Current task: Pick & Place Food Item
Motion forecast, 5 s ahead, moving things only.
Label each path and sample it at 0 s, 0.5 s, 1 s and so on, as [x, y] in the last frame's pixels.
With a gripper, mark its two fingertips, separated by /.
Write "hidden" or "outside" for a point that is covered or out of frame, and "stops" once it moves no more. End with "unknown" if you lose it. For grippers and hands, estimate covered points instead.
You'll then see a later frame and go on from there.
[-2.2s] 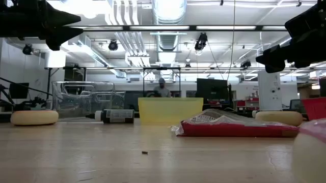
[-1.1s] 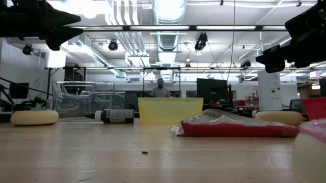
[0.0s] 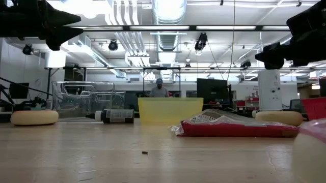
robot's right gripper: [270, 52]/[255, 56] [267, 48]/[253, 53] [267, 47]/[253, 53] [258, 44]/[248, 52] [249, 34]/[242, 43] [238, 44]/[234, 55] [229, 56]/[233, 65] [242, 73]/[254, 76] [261, 94]/[273, 96] [263, 114]/[274, 117] [264, 119]/[274, 121]

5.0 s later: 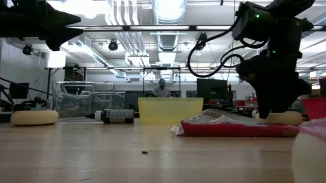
plain tan donut: [279, 118] [279, 118] [257, 102] [216, 69] [189, 64] [184, 70] [182, 72] [176, 85] [173, 97] [165, 110] [159, 117]
robot's right gripper: [264, 119]/[274, 121] [268, 120]/[273, 121] [257, 105]/[260, 106] [205, 52]/[208, 53] [183, 66]/[185, 66] [179, 65]/[182, 65] [179, 65]/[182, 66] [171, 83]/[173, 83] [169, 93]/[172, 93] [165, 93]/[173, 94] [165, 93]/[173, 94]

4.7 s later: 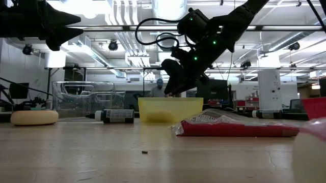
robot's right gripper: [165, 93]/[173, 94] [163, 90]/[171, 91] [149, 75]/[155, 78] [158, 59]/[163, 62] [202, 42]/[203, 47] [226, 43]/[228, 48] [228, 48]/[229, 52] [227, 56]/[228, 59] stops

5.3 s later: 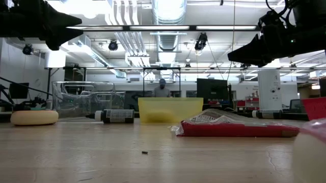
plain tan donut: [34, 117] [34, 117] [34, 117] [34, 117] [34, 117] [35, 117] [38, 104] [42, 86] [81, 67] [128, 48] [142, 50]
robot's left gripper: [82, 31]/[81, 21] [90, 39]/[93, 29] [58, 64]/[66, 58] [36, 85]/[46, 82] [29, 112]/[38, 111] [31, 118]/[36, 117] [32, 118]/[34, 117] [33, 87]/[35, 86] [101, 44]/[102, 42] [131, 44]/[132, 43] [138, 52]/[139, 50]

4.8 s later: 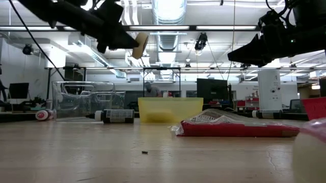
plain tan donut: [140, 45] [148, 62] [162, 81] [176, 95] [185, 107] [176, 110] stops
robot's left gripper: [137, 46]/[138, 45] [147, 58]/[148, 57] [161, 81]/[162, 81] [161, 85]/[165, 83] [160, 84]/[167, 81] [163, 58]/[169, 54] [130, 46]/[131, 40] [101, 43]/[98, 37] [98, 39]/[95, 33] stops

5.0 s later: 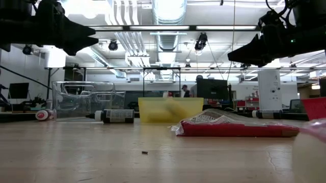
robot's right gripper: [227, 56]/[228, 59] [227, 51]/[228, 60] [227, 48]/[228, 58] [232, 32]/[230, 45] outside/[223, 9] [261, 26]/[263, 44] [309, 51]/[302, 72] [321, 69]/[309, 94] outside outside outside

